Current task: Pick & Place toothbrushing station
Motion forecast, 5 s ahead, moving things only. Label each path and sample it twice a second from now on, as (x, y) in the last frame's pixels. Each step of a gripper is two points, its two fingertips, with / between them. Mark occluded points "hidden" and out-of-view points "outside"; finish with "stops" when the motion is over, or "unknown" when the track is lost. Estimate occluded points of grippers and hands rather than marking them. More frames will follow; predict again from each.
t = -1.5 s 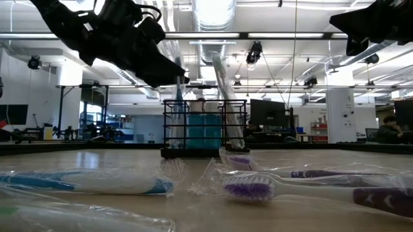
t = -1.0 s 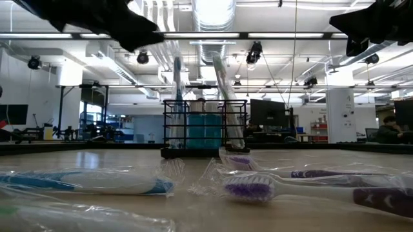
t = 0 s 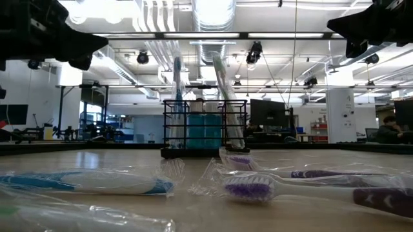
wrapped purple toothbrush: (307, 171) (307, 171) (307, 171) (307, 171) (307, 171) (307, 171) (307, 171) (308, 168) (310, 164) (311, 159) (298, 83)
robot's left gripper: (105, 46)/(105, 46) (102, 51)/(102, 51) (101, 50)/(101, 50) (105, 56)/(105, 56) stops
robot's right gripper: (328, 24)/(327, 24) (327, 28)/(327, 28) (325, 33)/(325, 33) (308, 39)/(308, 39) (271, 38)/(272, 44) (290, 74)/(295, 87) (292, 130)/(293, 140) (294, 177)/(291, 178) (310, 182)/(303, 175) (299, 171)/(298, 170) (233, 0)/(233, 1)

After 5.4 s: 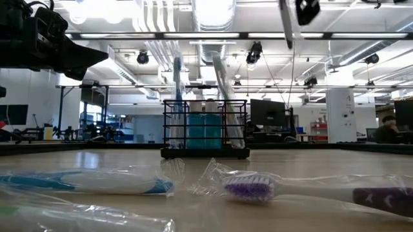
wrapped purple toothbrush: (285, 8) (308, 16) (316, 26) (317, 33) (315, 27) (265, 8) (251, 31) (236, 55) (227, 77) (226, 99) (226, 100)
robot's right gripper: outside (310, 0)/(309, 1) (317, 16)/(316, 17) (316, 23)/(315, 24) (314, 16)/(314, 17) outside (236, 9)/(236, 10) (227, 40)/(227, 41) (224, 66)/(224, 66) (223, 90)/(223, 90) (222, 92)/(223, 93)

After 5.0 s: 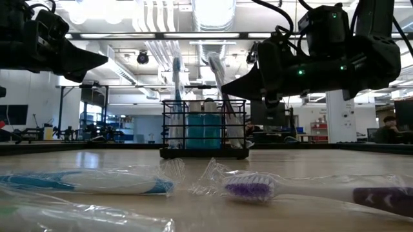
robot's left gripper: (103, 63)/(103, 63) (103, 63)/(103, 63) (103, 63)/(103, 63) (103, 63)/(103, 63) (103, 63)/(103, 63) (102, 62)/(102, 62) (116, 30)/(116, 29) (119, 42)/(108, 31) (30, 84)/outside (17, 122)/outside outside
robot's right gripper: (222, 92)/(223, 93) (221, 84)/(224, 89) (229, 55)/(231, 63) (289, 2)/(289, 6) (324, 12)/(324, 13) (333, 30)/(333, 31) (334, 30)/(333, 30) stops

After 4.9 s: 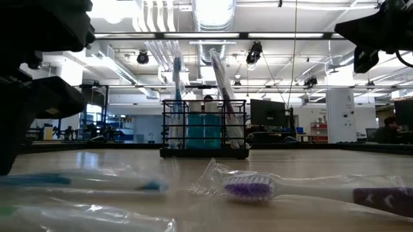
wrapped blue toothbrush: (63, 181) (57, 181) (54, 181) (47, 176) (89, 110) (183, 23) (191, 41) (197, 34) (210, 31) (216, 33) (219, 29)
robot's left gripper: outside (27, 127)/outside outside outside (43, 115)/(43, 115) (151, 30)/(151, 30) (164, 43)/(164, 43) (171, 34)/(171, 34) (184, 27)/(184, 27) (188, 29)/(188, 29) (188, 17)/(186, 19)
robot's right gripper: (336, 27)/(336, 28) (335, 29)/(335, 30) (334, 33)/(334, 33) (334, 33)/(334, 33) (336, 19)/(335, 19) outside (237, 9)/(239, 18) (213, 28)/(217, 34) (214, 28)/(217, 35) (219, 36)/(220, 38) (225, 33)/(226, 33)

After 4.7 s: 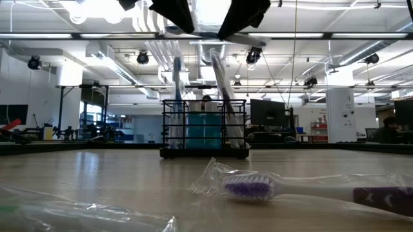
wrapped blue toothbrush: (216, 35) (220, 24) (224, 14) (228, 3) (217, 2) (206, 2) (194, 2) (146, 6) (115, 24) (110, 39) (105, 38)
robot's left gripper: (188, 29)/(188, 29) outside/(175, 0) outside outside outside outside outside outside (112, 7)/(111, 6) (107, 25)/(106, 24) (100, 29)/(99, 29)
robot's right gripper: (220, 38)/(220, 38) (234, 25)/(234, 25) outside outside outside outside outside outside outside (325, 4)/(325, 4) (325, 17)/(325, 17)

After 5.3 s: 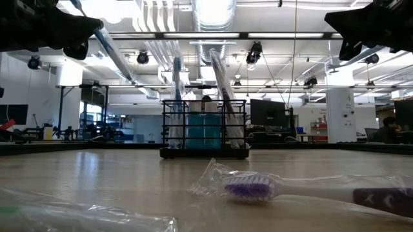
wrapped blue toothbrush: (105, 39) (109, 14) (139, 36) (170, 58) (175, 90) (177, 100) (177, 100) (176, 100) (175, 100) (173, 101) (172, 103)
robot's left gripper: (100, 29)/(99, 28) (109, 6)/(108, 5) (151, 13)/(150, 13) (174, 45)/(173, 45) (180, 77)/(180, 76) (183, 88)/(183, 88) (183, 87)/(182, 83) (180, 81)/(180, 72) (177, 80)/(177, 74) (176, 66)/(176, 65) (171, 80)/(171, 80)
robot's right gripper: (325, 17)/(325, 17) (323, 21)/(322, 21) (323, 21)/(322, 21) (322, 22)/(321, 23) (322, 22)/(322, 23) (321, 23)/(321, 23) (319, 27)/(319, 27) stops

